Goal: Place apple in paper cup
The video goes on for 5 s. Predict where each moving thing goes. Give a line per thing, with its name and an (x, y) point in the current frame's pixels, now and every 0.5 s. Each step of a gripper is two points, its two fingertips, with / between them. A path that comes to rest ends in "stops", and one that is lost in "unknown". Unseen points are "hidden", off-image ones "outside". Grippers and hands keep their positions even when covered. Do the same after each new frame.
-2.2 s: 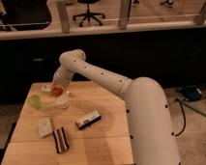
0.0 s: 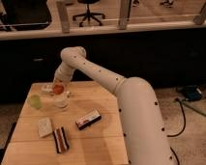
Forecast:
red apple: (58, 89) (58, 89) (58, 88) (58, 88) (58, 88) (58, 88) (58, 88) (58, 90) (58, 92) (58, 93) (59, 94)
robot's right gripper: (59, 89)/(52, 87) (60, 89)/(51, 87) (60, 89)/(51, 86) (60, 88)/(51, 86) (60, 88)/(51, 86) (60, 88)/(51, 85) (59, 88)/(51, 85) (56, 88)/(54, 88) (56, 91)/(54, 90) (63, 93)/(49, 90) (68, 93)/(46, 89)

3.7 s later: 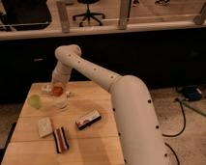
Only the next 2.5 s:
red apple: (57, 91) (59, 92) (58, 93) (60, 95) (60, 99) (60, 99)
robot's right gripper: (55, 89)/(54, 89) (59, 92)/(53, 90) (66, 93)/(46, 89) (68, 94)/(47, 89) stops

